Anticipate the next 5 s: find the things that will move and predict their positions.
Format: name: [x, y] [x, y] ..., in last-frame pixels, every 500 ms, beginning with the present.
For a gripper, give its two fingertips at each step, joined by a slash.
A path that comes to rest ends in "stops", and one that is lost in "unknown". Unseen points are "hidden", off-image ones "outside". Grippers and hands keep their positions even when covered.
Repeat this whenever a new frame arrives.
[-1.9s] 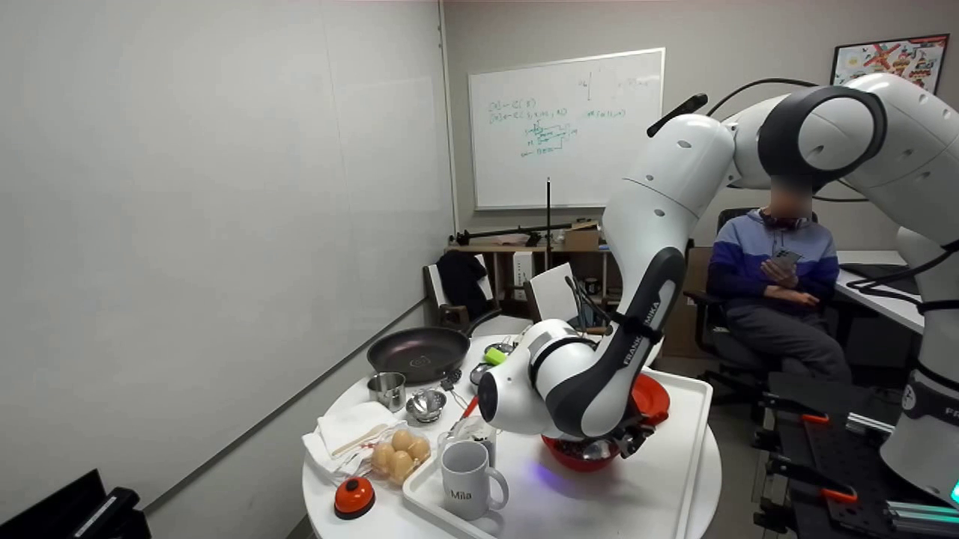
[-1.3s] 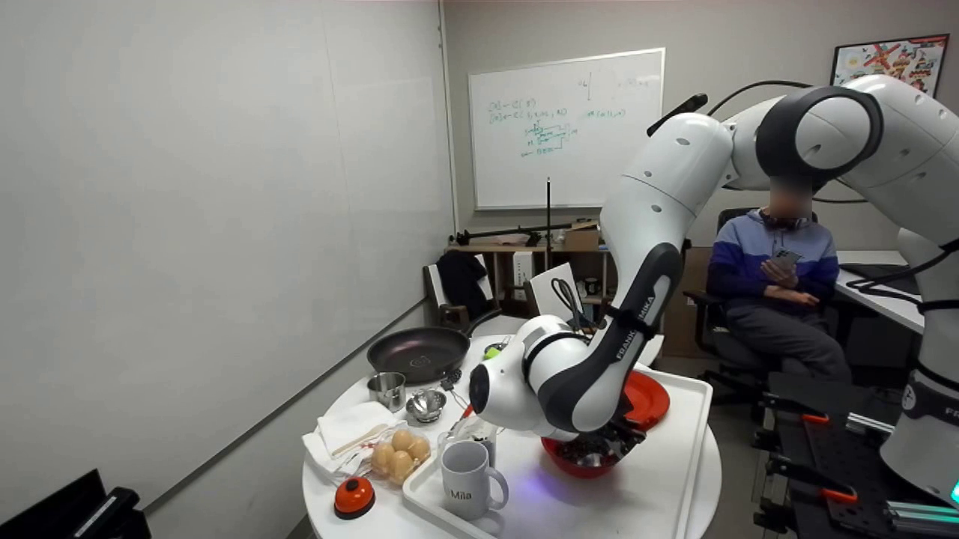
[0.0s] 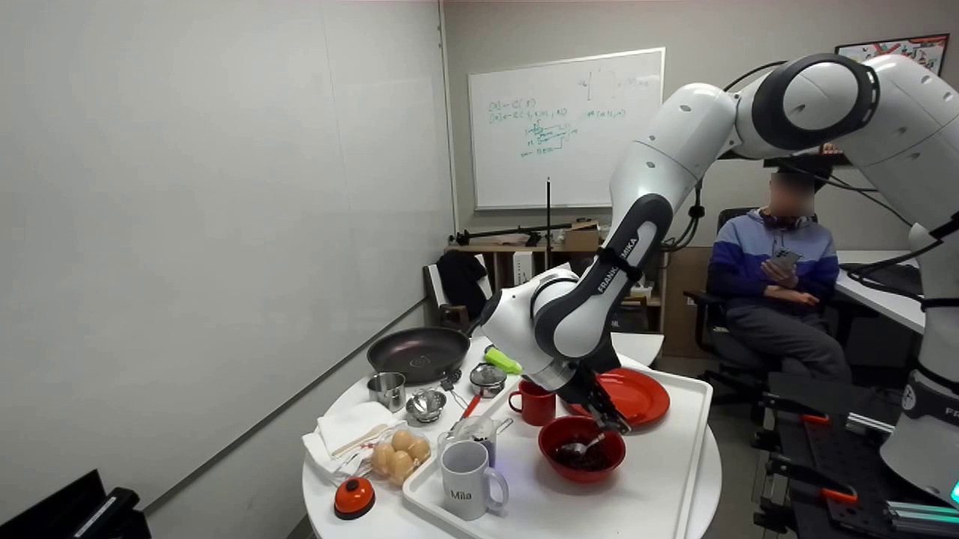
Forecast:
metal spoon with red handle: [598, 439] [612, 425] [626, 411] [633, 405] [637, 406] [638, 409] [637, 405] [634, 412] hidden hidden hidden
gripper: [622, 421]/[625, 428] [639, 410]/[641, 418] [651, 401]/[652, 410] [658, 390]/[659, 400] [660, 397]/[663, 406] [662, 398]/[665, 407] [660, 392]/[663, 401] [654, 390]/[658, 400] [647, 402]/[651, 412] [646, 415]/[650, 425] [646, 425]/[651, 435]

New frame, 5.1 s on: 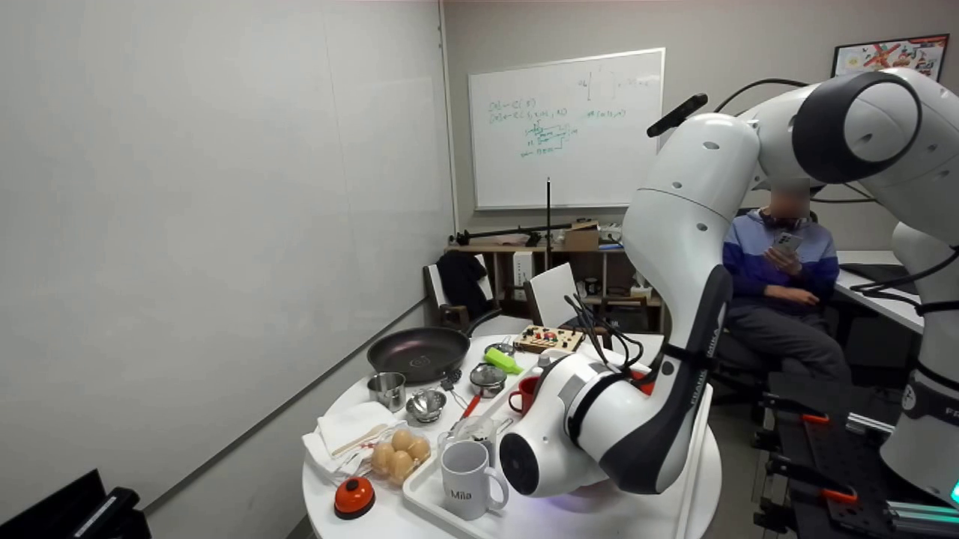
metal spoon with red handle: hidden hidden hidden hidden [602, 443] [608, 444] [614, 445] [611, 425] [617, 404] [622, 400] [624, 416]
gripper: [646, 427]/[651, 436] [637, 442]/[642, 452] [625, 441]/[630, 451] [618, 434]/[621, 443] [628, 430]/[631, 438] [645, 440]/[649, 449] [640, 432]/[643, 440] [637, 421]/[639, 428] [644, 400]/[642, 406] [646, 404]/[643, 410] [647, 423]/[643, 429]

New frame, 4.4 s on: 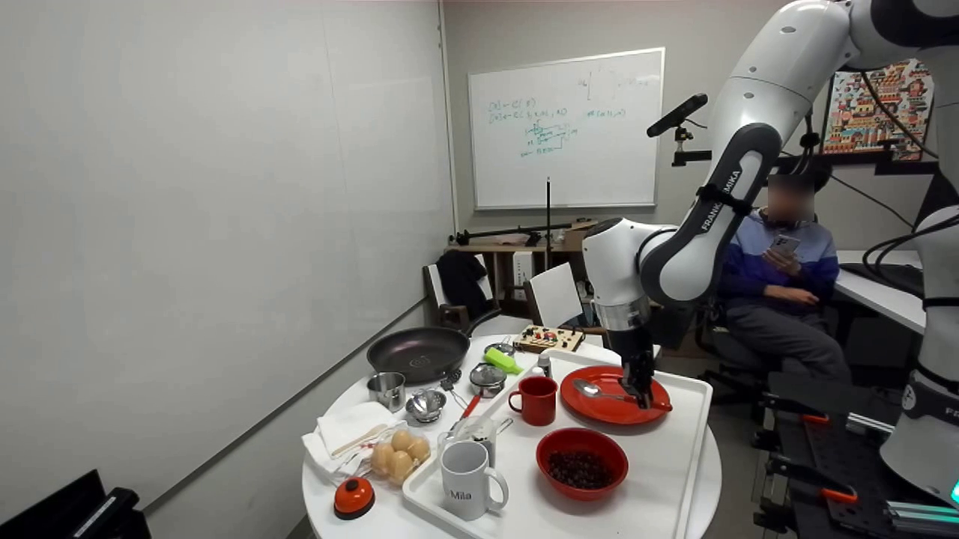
metal spoon with red handle: [622, 397] [623, 413] [625, 429] [626, 444] stops
gripper: [646, 402]/[643, 408] [648, 419]/[644, 425] [641, 436]/[637, 441] [646, 451]/[642, 457] [647, 455]/[643, 461] [647, 454]/[643, 460] [647, 454]/[643, 460] [650, 444]/[639, 463] [659, 427]/[644, 456] [657, 406]/[645, 435] [639, 393]/[633, 425]

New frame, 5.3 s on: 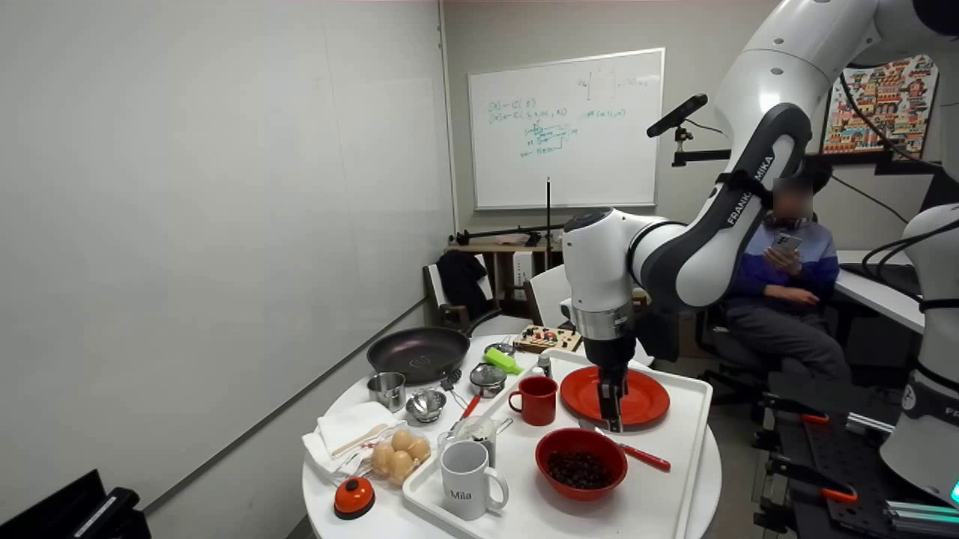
gripper: [620, 394]/[614, 429] [583, 420]/[570, 462] [574, 436]/[557, 480] [572, 401]/[549, 432] [574, 361]/[542, 378] [574, 372]/[534, 383] [556, 374]/[510, 369] [544, 357]/[500, 346] [555, 368]/[514, 354] [524, 375]/[492, 355] [488, 395]/[472, 369]

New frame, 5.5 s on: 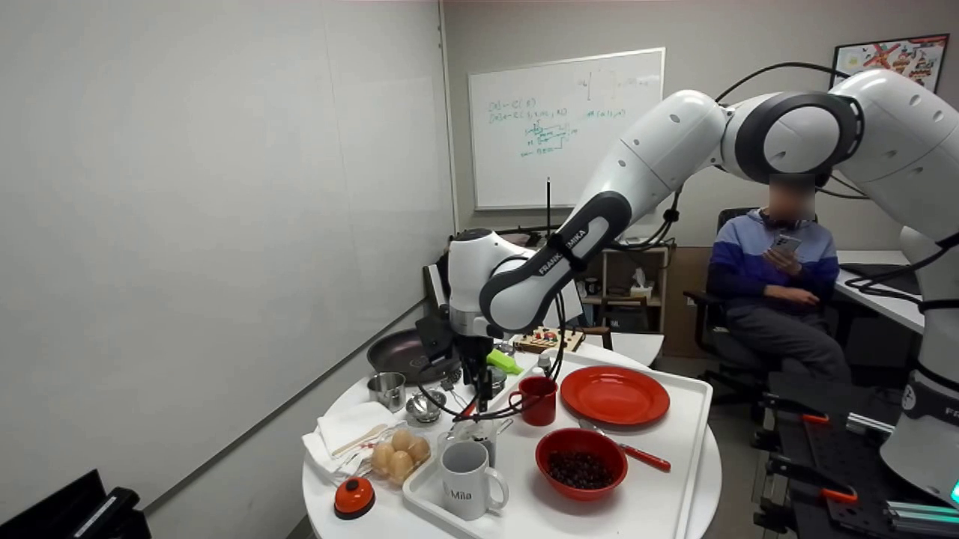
gripper: [481, 409]/[469, 383] [476, 413]/[463, 385] [467, 422]/[453, 393] [474, 435]/[459, 406] [474, 436]/[459, 407] [470, 431]/[456, 402] [458, 417]/[446, 389] [452, 433]/[440, 404] [448, 443]/[436, 413] [443, 442]/[432, 412] [440, 432]/[430, 403]

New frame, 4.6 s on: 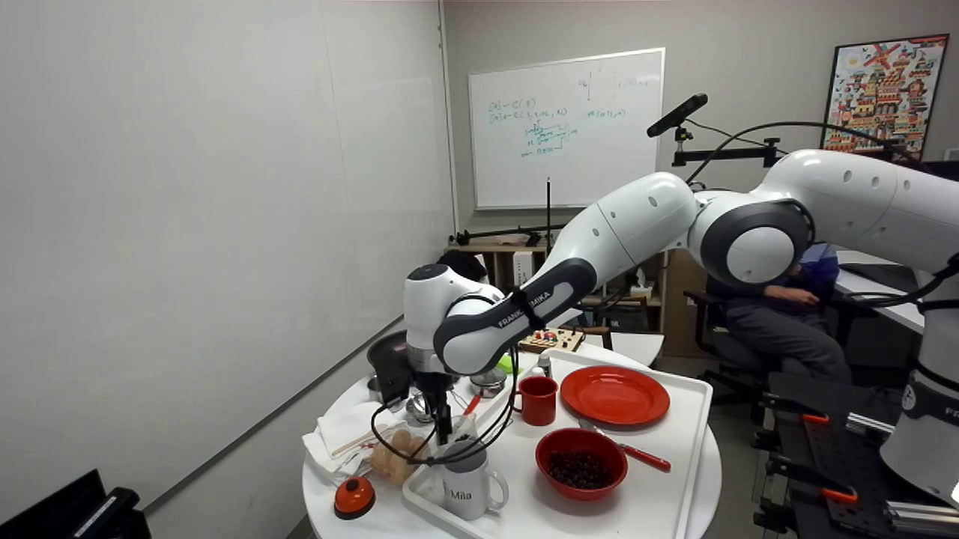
gripper: [443, 441]/[431, 411] [439, 430]/[430, 401] [433, 421]/[423, 392] [435, 444]/[423, 414] [440, 452]/[428, 422] [448, 452]/[437, 424] [446, 449]/[441, 437] [445, 444]/[445, 442] [451, 447]/[449, 440] [453, 451]/[446, 434] [453, 452]/[442, 427]

